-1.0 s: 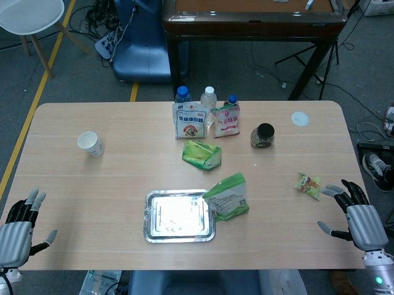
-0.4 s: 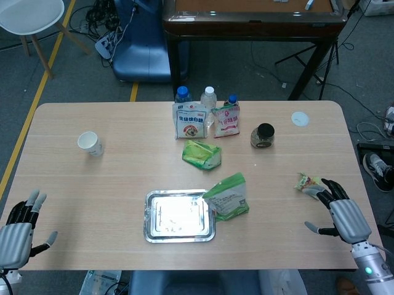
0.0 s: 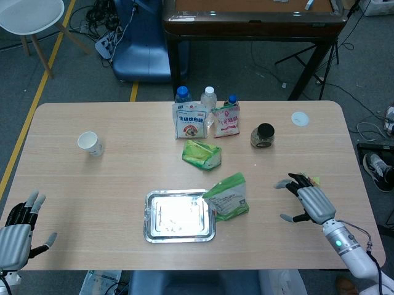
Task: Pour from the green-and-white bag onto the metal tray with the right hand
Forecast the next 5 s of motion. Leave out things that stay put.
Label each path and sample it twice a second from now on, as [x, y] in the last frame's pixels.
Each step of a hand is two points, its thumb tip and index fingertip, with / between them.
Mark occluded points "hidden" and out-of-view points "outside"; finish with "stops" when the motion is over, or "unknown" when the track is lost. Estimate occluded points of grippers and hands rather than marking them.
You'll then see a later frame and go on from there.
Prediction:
green-and-white bag: [227, 197] [227, 197] [227, 197] [226, 199] [222, 202] [215, 199] [207, 197] [199, 200] [200, 202] [205, 199] [210, 197]
left robot hand: [55, 234]/[44, 195] [55, 234]/[44, 197] [56, 235]/[46, 197] [57, 235]/[47, 197] [55, 236]/[44, 198] [53, 236]/[42, 199] [50, 237]/[38, 199] [49, 237]/[37, 200] [51, 237]/[39, 200] [52, 237]/[41, 200] [54, 238]/[44, 200]
right robot hand: [281, 215]/[275, 187] [256, 213]/[248, 187] [244, 214]/[239, 188] [239, 213]/[235, 192] [236, 208]/[232, 195] [231, 206]/[225, 193] [220, 204]/[212, 190] [210, 204]/[200, 192] [211, 206]/[199, 194] [216, 205]/[207, 192] [222, 205]/[216, 191]

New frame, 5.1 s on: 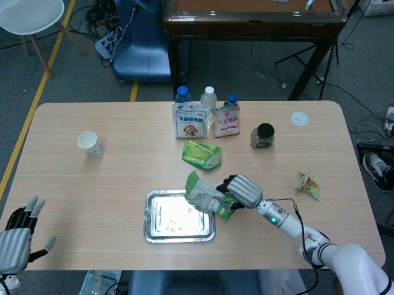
green-and-white bag: [211, 197] [211, 201] [215, 208] [215, 208] [223, 204] [235, 210] [244, 218] [245, 220] [249, 222] [258, 226] [260, 227]
left robot hand: [55, 238]/[44, 200] [57, 238]/[46, 200] [58, 237]/[48, 200] [58, 238]/[47, 200] [59, 238]/[49, 200] stops
right robot hand: [223, 205]/[217, 191] [224, 209]/[219, 194] [225, 215]/[219, 195] [222, 210]/[219, 197] [229, 208]/[228, 200] [240, 215]/[241, 208] [251, 225]/[252, 214] [256, 229]/[254, 215] [262, 234]/[261, 216] [271, 239]/[273, 218] [285, 238]/[285, 215]

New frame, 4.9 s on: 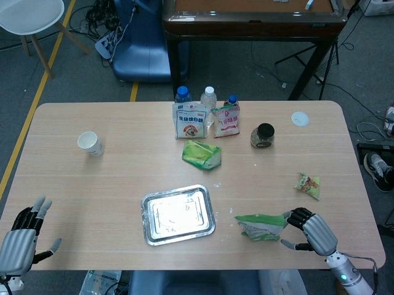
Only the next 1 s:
right robot hand: [281, 240]/[283, 218] [297, 230]/[293, 205] [315, 225]/[313, 183]

